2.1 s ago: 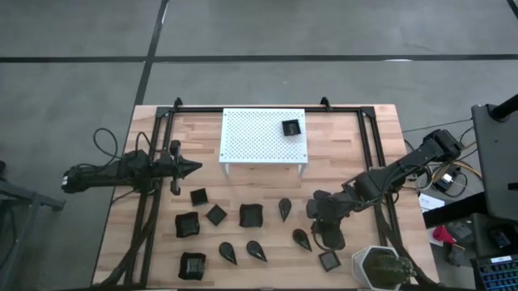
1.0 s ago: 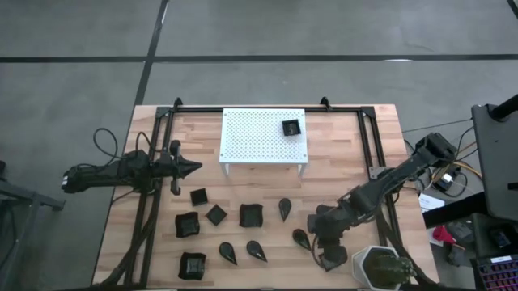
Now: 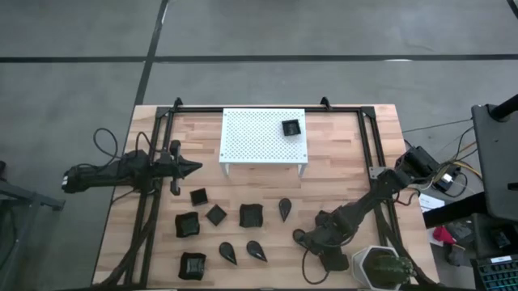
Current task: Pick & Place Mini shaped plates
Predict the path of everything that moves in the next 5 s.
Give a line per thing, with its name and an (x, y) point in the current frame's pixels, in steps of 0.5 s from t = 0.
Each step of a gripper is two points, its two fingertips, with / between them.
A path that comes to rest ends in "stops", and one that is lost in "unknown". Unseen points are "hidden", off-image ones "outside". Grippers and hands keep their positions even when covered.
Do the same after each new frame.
small black square plate: hidden hidden hidden hidden hidden hidden hidden (330, 261) (330, 262) (326, 261) (316, 251)
robot's right gripper: (328, 255)/(327, 251) (327, 255)/(326, 252) (327, 255)/(326, 252) (326, 256)/(325, 253) (326, 256)/(325, 254) (326, 256)/(325, 254) (326, 257)/(325, 254) (326, 257)/(326, 255) (326, 256)/(326, 256) (325, 255)/(325, 255) (319, 246)/(319, 246)

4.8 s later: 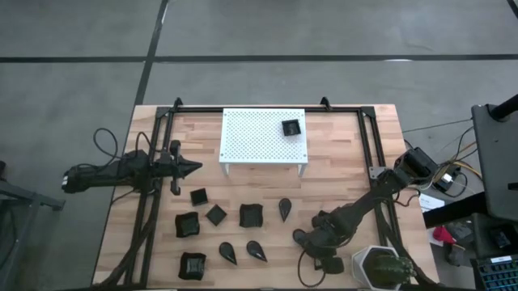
small black square plate: (323, 259) (307, 239) (297, 195) (298, 149) (292, 127) stops
robot's right gripper: (322, 254)/(322, 254) (313, 235)/(313, 235) (302, 194)/(302, 194) (305, 144)/(305, 144) (299, 123)/(299, 123) stops

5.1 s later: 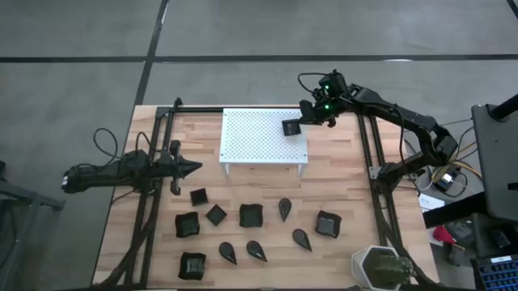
robot's left gripper: (203, 166)/(203, 166) (203, 166)/(203, 166) (203, 166)/(203, 166) (203, 166)/(203, 166) (203, 166)/(203, 166) (201, 164)/(201, 164) (202, 160)/(202, 160) (198, 175)/(198, 176) (192, 187)/(193, 190) (196, 186)/(198, 188) (199, 187)/(200, 190)
robot's right gripper: (297, 123)/(299, 123) (297, 124)/(299, 125) (293, 132)/(293, 132) (279, 150)/(279, 150) (272, 177)/(272, 177) (276, 198)/(276, 198) (283, 200)/(283, 200) (286, 203)/(286, 203) stops

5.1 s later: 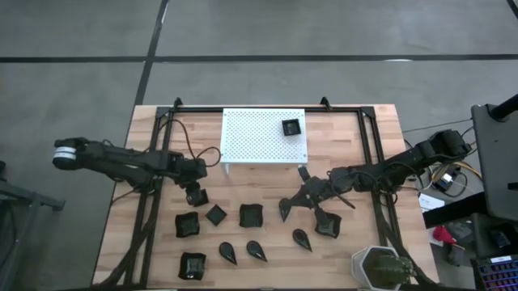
small black square plate: (199, 196) (198, 196) (199, 198) (202, 197) (215, 191) (229, 176) (244, 147) (254, 137) (263, 129) stops
robot's left gripper: (199, 187)/(200, 190) (197, 189)/(198, 192) (197, 191)/(198, 194) (202, 191)/(202, 191) (212, 184)/(212, 184) (226, 168)/(226, 168) (237, 137)/(237, 137) (247, 125)/(247, 125) (256, 127)/(256, 127) stops
robot's right gripper: (286, 204)/(286, 204) (287, 208)/(287, 208) (287, 208)/(287, 207) (287, 208)/(287, 207) (287, 208)/(287, 207) (285, 203)/(285, 203) (284, 172)/(284, 172) (285, 153)/(287, 150) (280, 142)/(284, 137) (272, 139)/(276, 134) (272, 135)/(275, 132)

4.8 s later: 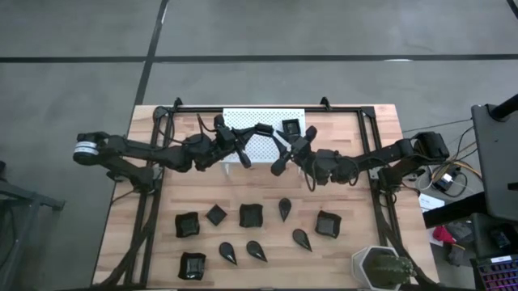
small black square plate: (264, 129) (264, 129) (264, 129) (264, 129) (276, 124) (285, 123) (291, 121) (291, 123) (289, 125) stops
robot's left gripper: (256, 127)/(256, 127) (256, 127)/(256, 127) (256, 127)/(256, 127) (257, 128)/(259, 132) (256, 130)/(261, 139) (256, 143)/(260, 152) (253, 147)/(257, 157) stops
robot's right gripper: (272, 135)/(276, 131) (271, 133)/(274, 130) (271, 133)/(272, 132) (272, 130)/(272, 130) (288, 122)/(288, 122) (293, 122)/(293, 122) (298, 122)/(298, 122) stops

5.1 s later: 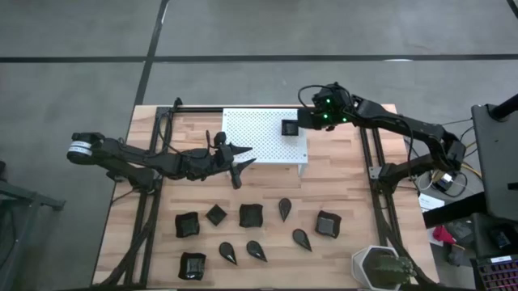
robot's left gripper: (252, 148)/(256, 158) (251, 153)/(254, 162) (246, 175)/(248, 183) (231, 182)/(234, 189) (211, 190)/(215, 197) (210, 198)/(214, 204) (209, 203)/(214, 209) (211, 206)/(215, 212) (212, 208)/(214, 211) (217, 211)/(217, 211) (220, 206)/(220, 206)
robot's right gripper: (294, 125)/(298, 125) (292, 133)/(296, 132) (288, 155)/(290, 152) (284, 164)/(285, 160) (281, 176)/(281, 173) stops

